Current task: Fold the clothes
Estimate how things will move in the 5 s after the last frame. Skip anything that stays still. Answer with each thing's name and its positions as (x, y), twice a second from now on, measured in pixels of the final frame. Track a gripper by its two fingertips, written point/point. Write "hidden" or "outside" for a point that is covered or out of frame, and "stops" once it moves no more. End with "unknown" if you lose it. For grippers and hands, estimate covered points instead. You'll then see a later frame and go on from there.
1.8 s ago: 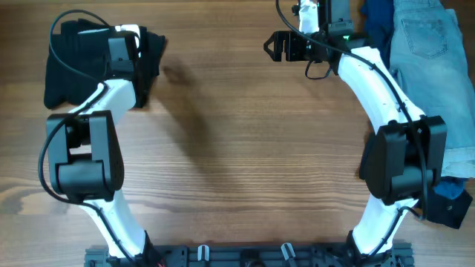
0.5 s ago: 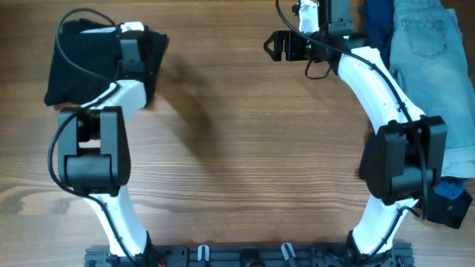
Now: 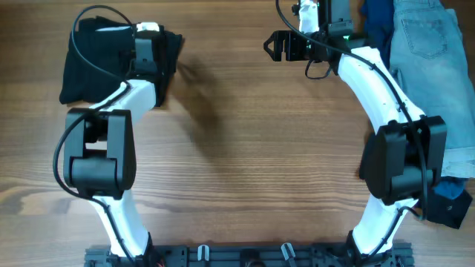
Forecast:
folded black garment: (120, 63) (120, 63) (110, 63) (101, 63) (96, 63) (94, 62) stops
robot's left gripper: (129, 52)/(163, 52) (133, 55)/(136, 55) (134, 65)/(135, 65) (119, 64)/(119, 64) (106, 59)/(107, 59) (103, 55)/(103, 54) (57, 42)/(98, 30) (142, 72)/(185, 74) (165, 90)/(205, 97) (172, 95)/(210, 103) (138, 82)/(182, 87)
robot's right gripper: (266, 46)/(295, 45) (266, 47)/(295, 45) (266, 48)/(295, 47) (266, 48)/(295, 47) (266, 48)/(295, 47) (266, 46)/(295, 45) (274, 27)/(306, 22) (296, 16)/(337, 4) (301, 20)/(343, 9) stops

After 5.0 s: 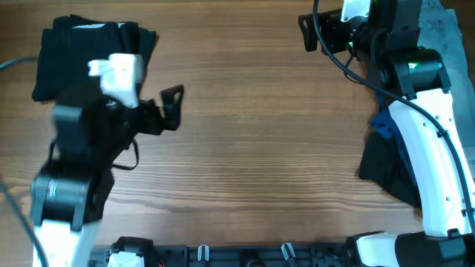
robot's left gripper: (138, 82)/(182, 87) (123, 112)/(166, 121) (131, 133)/(170, 140) (130, 140)/(167, 143) stops
robot's right gripper: (301, 20)/(342, 10) (301, 20)/(343, 10) (301, 20)/(343, 10) (301, 20)/(343, 10) (301, 20)/(343, 10) (301, 20)/(343, 10) (311, 26)/(358, 6) (322, 111)/(366, 91) (318, 142)/(359, 126) (327, 143)/(369, 131) (331, 141)/(373, 131)

